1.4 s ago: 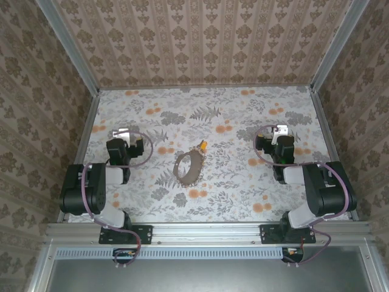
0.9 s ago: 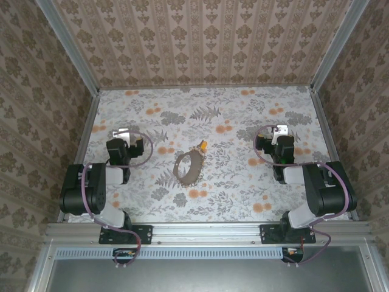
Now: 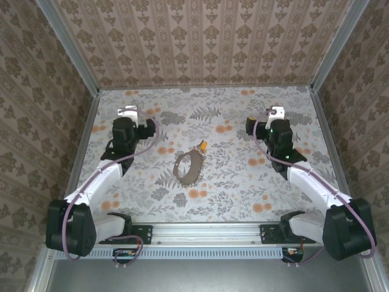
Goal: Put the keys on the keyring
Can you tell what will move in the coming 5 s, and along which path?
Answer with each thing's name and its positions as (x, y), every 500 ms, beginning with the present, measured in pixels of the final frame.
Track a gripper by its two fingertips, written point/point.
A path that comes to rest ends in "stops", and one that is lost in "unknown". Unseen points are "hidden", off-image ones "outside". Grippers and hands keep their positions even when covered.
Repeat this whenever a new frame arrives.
metal keyring plate with yellow tag: (189, 167) (189, 167) (189, 167) (189, 167) (189, 167) (189, 168) (190, 170) (196, 167) (202, 171) (198, 177) (194, 179)
robot's left gripper: (126, 119)/(149, 118) (154, 141)/(172, 140) (163, 158)/(176, 158) (179, 160)/(187, 162) (194, 164)/(200, 167) (199, 170)/(202, 172) (201, 172)/(202, 173) (198, 160)/(198, 160) (197, 161)/(197, 162) (202, 164)/(202, 165) (200, 166)/(200, 167)
robot's right gripper: (252, 118)/(275, 119) (209, 159)/(225, 153) (205, 179)/(215, 172) (213, 168)/(224, 165) (223, 158)/(239, 159) (228, 152)/(243, 155) (231, 149)/(246, 151) (228, 149)/(241, 146) (217, 154)/(222, 146) (213, 148)/(216, 144) (205, 164)/(207, 160)

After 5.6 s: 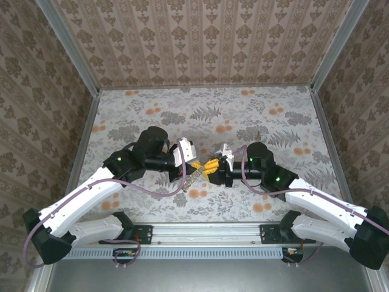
metal keyring plate with yellow tag: (191, 177) (196, 180) (200, 180) (198, 179) (197, 179) (196, 179) (195, 180) (196, 183) (199, 188) (201, 191) (201, 191)
robot's left gripper: (199, 166)/(199, 166) (198, 166)/(198, 166) (198, 168)/(198, 168) (199, 165)/(199, 166) (200, 165)/(200, 165) (199, 165)/(199, 166) (199, 169)/(199, 169) (199, 171)/(199, 171) (200, 175)/(200, 175) stops
robot's right gripper: (202, 174)/(203, 169) (205, 174)/(206, 170) (206, 162)/(208, 158) (203, 170)/(204, 167) (202, 169)/(203, 166) (201, 169)/(201, 165) (200, 170)/(200, 169) (200, 171)/(201, 170) (203, 172)/(204, 168) (204, 171)/(205, 166) (202, 176)/(202, 172)

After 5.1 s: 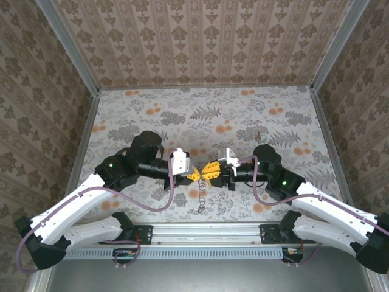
metal keyring plate with yellow tag: (201, 192) (195, 192) (193, 191) (193, 190) (196, 189) (198, 185) (198, 183) (197, 183) (198, 185) stops
robot's left gripper: (199, 177)/(199, 178) (198, 178)/(198, 178) (198, 178)/(198, 179) (198, 178)/(198, 178) (198, 175)/(198, 175) (195, 165)/(196, 171) (199, 168)/(199, 170) stops

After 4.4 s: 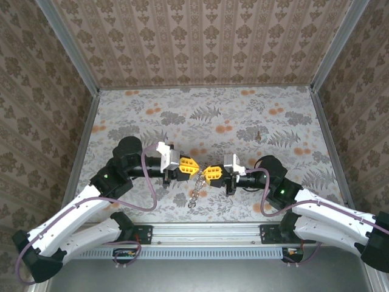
metal keyring plate with yellow tag: (197, 188) (199, 186) (202, 185) (203, 180) (203, 174) (202, 176) (201, 177) (193, 176) (195, 161) (195, 155) (198, 157)
robot's left gripper: (199, 168)/(199, 170) (198, 166)/(198, 173) (200, 167)/(200, 175) (200, 172)/(200, 172) (201, 160)/(201, 160) (198, 163)/(198, 164) (197, 166)/(197, 166) (197, 163)/(197, 165) (189, 142)/(189, 147) (195, 137)/(195, 141) (198, 140)/(198, 141)
robot's right gripper: (202, 175)/(202, 175) (201, 177)/(201, 176) (201, 175)/(201, 175) (201, 176)/(201, 170) (207, 167)/(212, 155) (206, 164)/(208, 157) (200, 167)/(201, 162) (200, 163)/(200, 163) (201, 144)/(201, 144) (198, 140)/(198, 139) (200, 148)/(205, 137)

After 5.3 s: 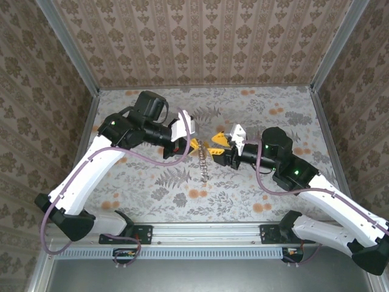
metal keyring plate with yellow tag: (203, 161) (199, 168) (195, 168) (189, 164) (199, 160) (196, 157) (194, 156) (193, 156) (197, 156) (196, 158) (194, 163)
robot's left gripper: (198, 148)/(198, 148) (195, 155)/(195, 155) (197, 155)/(197, 155) (196, 149)/(196, 153) (198, 143)/(198, 147) (198, 142)/(198, 145) (195, 138)/(195, 142) (196, 137)/(196, 140) (197, 139)/(197, 140) (194, 140)/(194, 140) (193, 147)/(193, 147)
robot's right gripper: (208, 149)/(212, 140) (204, 154)/(206, 145) (199, 157)/(200, 152) (199, 149)/(200, 148) (199, 143)/(199, 142) (200, 138)/(200, 137) (201, 137)/(201, 137) (200, 137)/(200, 137) (200, 140)/(201, 135) (205, 146)/(208, 137) (200, 148)/(201, 142)

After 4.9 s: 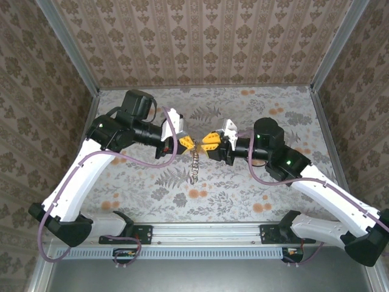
metal keyring plate with yellow tag: (194, 162) (194, 163) (194, 163) (192, 163) (193, 160) (194, 159) (195, 159) (193, 159) (193, 155) (191, 150) (194, 152)
robot's left gripper: (193, 147)/(193, 147) (195, 148)/(195, 148) (195, 147)/(195, 148) (195, 146)/(195, 148) (195, 143)/(194, 146) (189, 138)/(189, 146) (194, 136)/(193, 143) (197, 140)/(196, 143) (194, 138)/(194, 138) (187, 135)/(187, 136) (190, 140)/(190, 140)
robot's right gripper: (201, 147)/(203, 141) (196, 149)/(197, 145) (196, 152)/(197, 145) (197, 148)/(197, 147) (198, 142)/(199, 142) (199, 142)/(199, 141) (199, 142)/(199, 141) (198, 141)/(198, 141) (199, 144)/(207, 127) (240, 115)/(259, 114) (254, 135)/(267, 134)

